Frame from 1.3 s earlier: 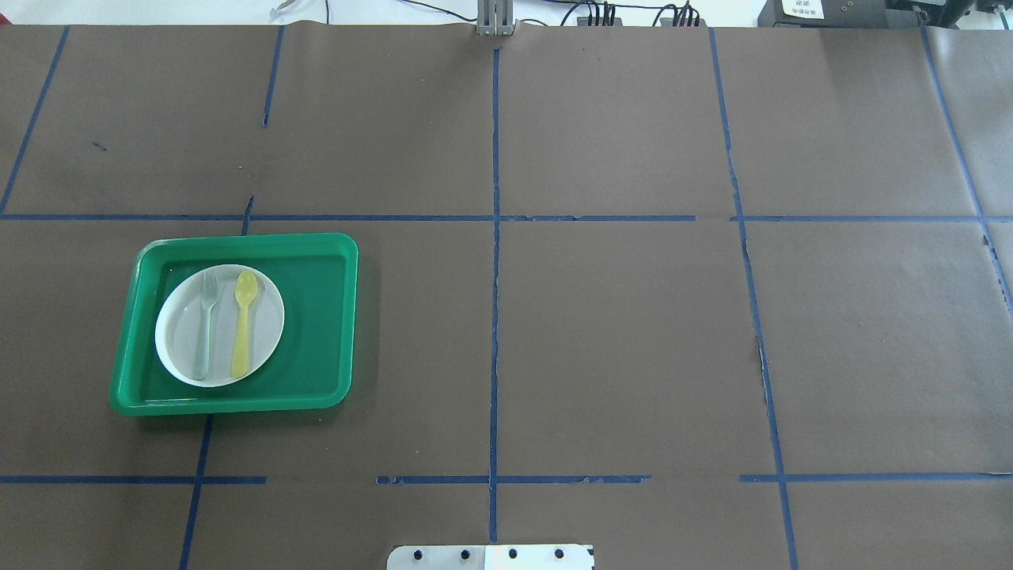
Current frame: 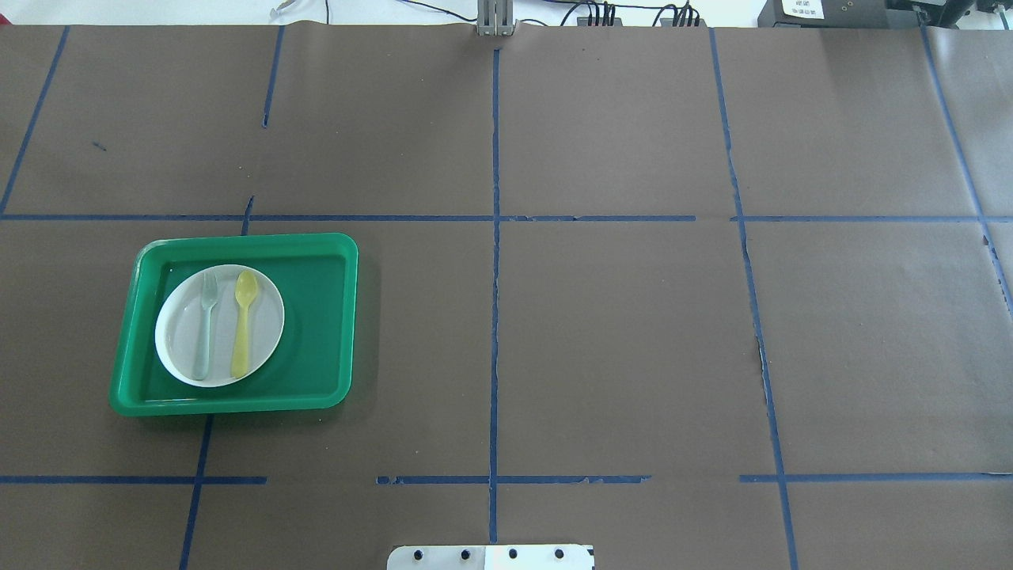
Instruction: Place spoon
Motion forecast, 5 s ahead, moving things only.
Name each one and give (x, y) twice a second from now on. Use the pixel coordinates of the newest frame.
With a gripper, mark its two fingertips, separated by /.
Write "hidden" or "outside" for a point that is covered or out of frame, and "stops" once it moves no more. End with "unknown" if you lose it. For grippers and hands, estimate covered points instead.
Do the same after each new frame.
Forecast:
yellow plastic spoon: (244, 321) (244, 321) (244, 321) (244, 321) (244, 321) (244, 321) (253, 315) (262, 308) (273, 303) (288, 308) (303, 313)
robot's left gripper: outside (97, 252)/(156, 254) (184, 287)/(240, 286) (220, 300)/(257, 300) (226, 312)/(260, 312) (228, 320)/(261, 319) (241, 321)/(251, 321) (245, 313)/(254, 313) (286, 299)/(296, 298) (296, 311)/(313, 309) (255, 278)/(313, 274)

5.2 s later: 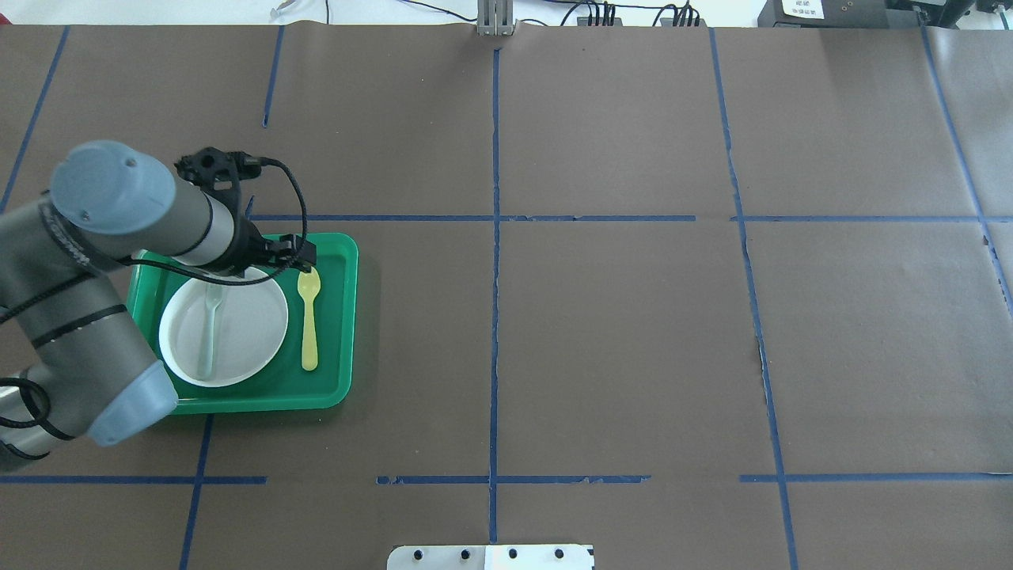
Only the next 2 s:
robot's left gripper: (199, 241)/(261, 242) outside outside outside outside

